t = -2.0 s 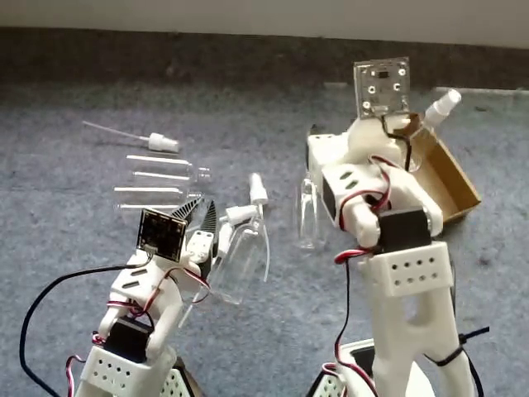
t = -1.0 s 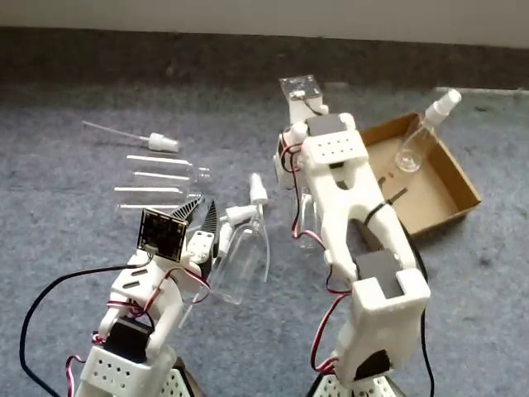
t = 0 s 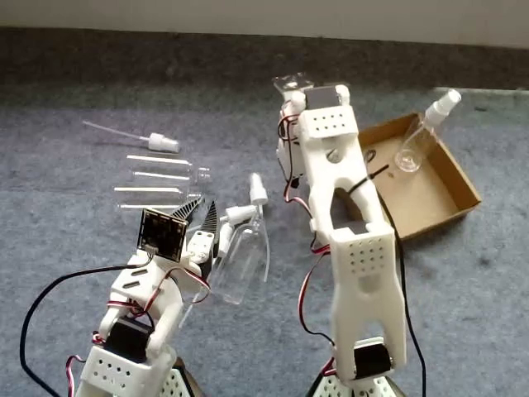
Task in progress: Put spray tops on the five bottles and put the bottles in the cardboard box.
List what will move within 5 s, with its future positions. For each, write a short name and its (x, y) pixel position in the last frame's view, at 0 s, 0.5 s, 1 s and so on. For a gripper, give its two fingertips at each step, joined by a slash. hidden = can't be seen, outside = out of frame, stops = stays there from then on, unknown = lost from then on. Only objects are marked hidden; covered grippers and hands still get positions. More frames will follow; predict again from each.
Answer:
clear plastic bottle: hidden (315, 209) (314, 209) (309, 209) (306, 208) (306, 204) (306, 160) (321, 147) (327, 171) (322, 193) (322, 205)
left gripper: (203, 197)/(212, 200) (203, 197)/(212, 200) (203, 197)/(212, 200) (203, 197)/(212, 200) (203, 197)/(212, 200) (203, 197)/(212, 200) (203, 197)/(212, 200) (203, 197)/(212, 200) (203, 197)/(212, 200) (195, 204)/(205, 209) (191, 203)/(204, 209)
right gripper: (299, 194)/(336, 185) (291, 198)/(329, 184) (290, 203)/(326, 189) (290, 209)/(323, 197) (290, 208)/(321, 197) (290, 202)/(320, 192) (290, 161)/(323, 150) (304, 148)/(343, 136) (307, 175)/(349, 161) (301, 198)/(344, 184) (300, 208)/(344, 195)

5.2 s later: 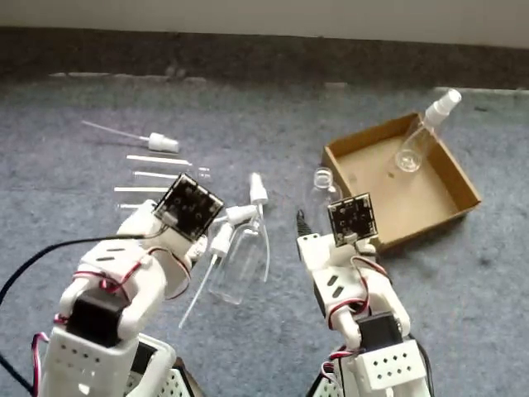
clear plastic bottle: (322, 207) (327, 207) (332, 207) (337, 208) (337, 208) (337, 208) (337, 209) (326, 211) (300, 214) (277, 222) (276, 222)
white spray top with tube: (212, 261) (213, 261) (214, 262) (215, 262) (216, 263) (217, 264) (214, 257) (218, 231) (231, 176) (219, 143) (207, 111)
clear plastic bottle: (239, 263) (241, 264) (243, 265) (246, 265) (253, 269) (255, 270) (253, 270) (251, 269) (247, 267) stops
left gripper: (192, 198)/(206, 205) (199, 210)/(215, 219) (206, 222)/(225, 234) (213, 233)/(235, 248) (213, 233)/(239, 249) (213, 236)/(240, 251) (216, 232)/(235, 245) (218, 213)/(236, 223) (220, 172)/(245, 178) (202, 125)/(240, 134) (183, 95)/(231, 95)
right gripper: (299, 209)/(344, 197) (304, 208)/(349, 198) (308, 208)/(353, 198) (312, 207)/(358, 199) (312, 207)/(358, 199) (312, 207)/(358, 199) (312, 210)/(357, 202) (302, 213)/(345, 202) (276, 215)/(318, 199) (255, 224)/(294, 204) (253, 226)/(293, 206)

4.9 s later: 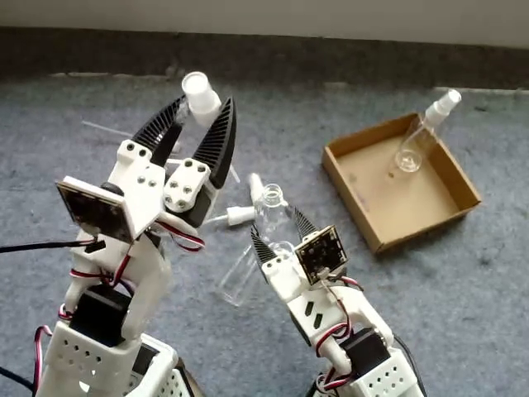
clear plastic bottle: (276, 222) (276, 222) (276, 222) (276, 223) (276, 224) (275, 225) (274, 226) (279, 223) (285, 219) (292, 212) (298, 200)
white spray top with tube: (207, 112) (203, 108) (237, 103) (255, 136) (273, 169) (273, 184) (269, 195) (275, 192) (282, 186) (292, 178) (305, 167)
left gripper: (185, 95)/(231, 97) (175, 94)/(227, 88) (210, 86)/(259, 81) (235, 118)/(276, 120) (260, 150)/(294, 159) (261, 167)/(294, 177) (256, 179)/(289, 189) (249, 191)/(283, 203) (241, 203)/(276, 217) (245, 219)/(276, 233) (268, 240)/(287, 253)
right gripper: (253, 226)/(293, 206) (253, 226)/(293, 206) (253, 226)/(293, 206) (253, 226)/(293, 207) (253, 227)/(293, 207) (252, 227)/(292, 208) (251, 228)/(291, 208) (256, 225)/(296, 205) (262, 221)/(302, 202) (267, 211)/(310, 193) (270, 192)/(321, 179)

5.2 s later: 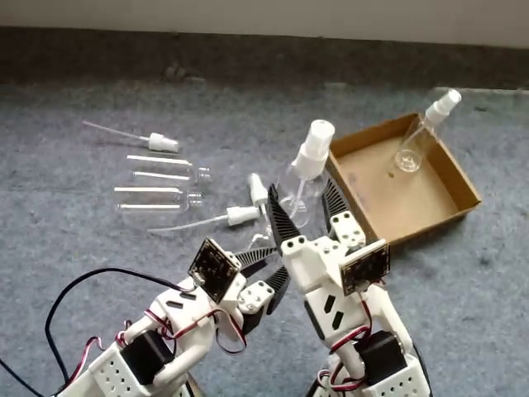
clear plastic bottle: (300, 195) (268, 212) (263, 218) (259, 218) (281, 215) (354, 192) (363, 180) (370, 159) (384, 142) (380, 131) (381, 131)
white spray top with tube: (311, 162) (272, 179) (274, 192) (287, 222) (309, 222) (368, 194) (378, 169) (387, 141) (403, 116) (397, 104) (397, 103)
left gripper: (277, 248)/(291, 261) (277, 248)/(291, 260) (260, 233)/(280, 245) (239, 217)/(256, 222) (247, 208)/(260, 211) (246, 204)/(258, 208) stops
right gripper: (272, 184)/(326, 173) (237, 209)/(288, 188) (233, 216)/(285, 196) (236, 218)/(272, 187) (260, 209)/(298, 184) (329, 179)/(374, 169) (343, 172)/(385, 167) (352, 156)/(391, 154) (364, 137)/(401, 138) (361, 127)/(397, 128) (362, 123)/(397, 127)

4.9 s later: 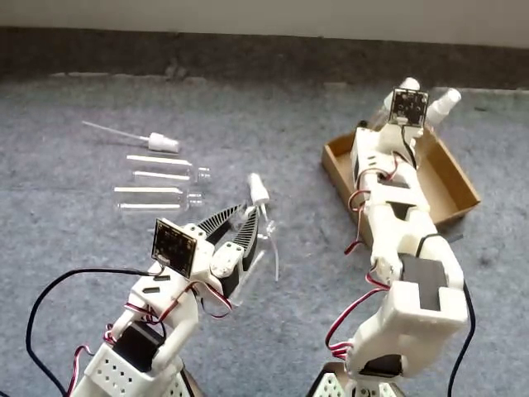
clear plastic bottle: (381, 130) (380, 135) (381, 141) (381, 141) hidden hidden hidden (381, 141) stops
white spray top with tube: (398, 102) (396, 106) (398, 113) (398, 113) hidden hidden hidden (398, 113) stops
clear plastic bottle: (246, 266) (246, 266) (246, 266) (246, 266) (246, 266) (246, 266) (246, 266) (246, 266) (246, 266) (249, 266) (263, 262)
left gripper: (246, 203)/(257, 207) (246, 203)/(257, 207) (246, 203)/(257, 207) (246, 203)/(257, 207) (246, 203)/(257, 207) (240, 201)/(252, 206) (197, 189)/(210, 191) (145, 173)/(159, 172) (135, 170)/(149, 169) stops
right gripper: (362, 122)/(398, 126) (360, 127)/(396, 130) (360, 132)/(408, 136) (363, 123)/(410, 127) (370, 109)/(416, 114) (367, 94)/(414, 98) (324, 142)/(368, 138) (273, 206)/(312, 191) (234, 241)/(274, 241) (233, 260)/(271, 266) (247, 256)/(281, 262)

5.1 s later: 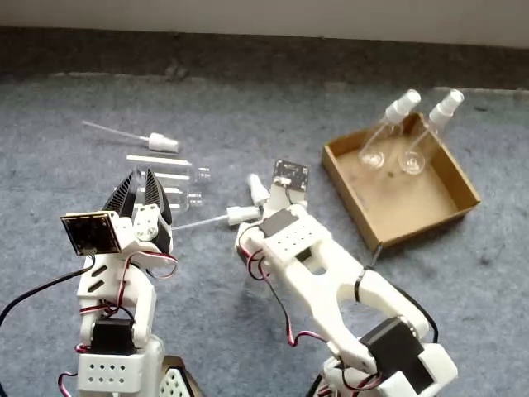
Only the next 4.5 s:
clear plastic bottle: (266, 261) (295, 208) (319, 244) (326, 245) (329, 248) hidden hidden hidden (344, 251) (340, 253)
right gripper: (250, 256)/(283, 261) (279, 218)/(312, 208) (305, 255)/(334, 239) (312, 255)/(340, 240) (315, 257)/(348, 243) (314, 253)/(354, 235) (311, 236)/(350, 219) (315, 247)/(351, 225) (318, 254)/(350, 230) (319, 256)/(347, 232)

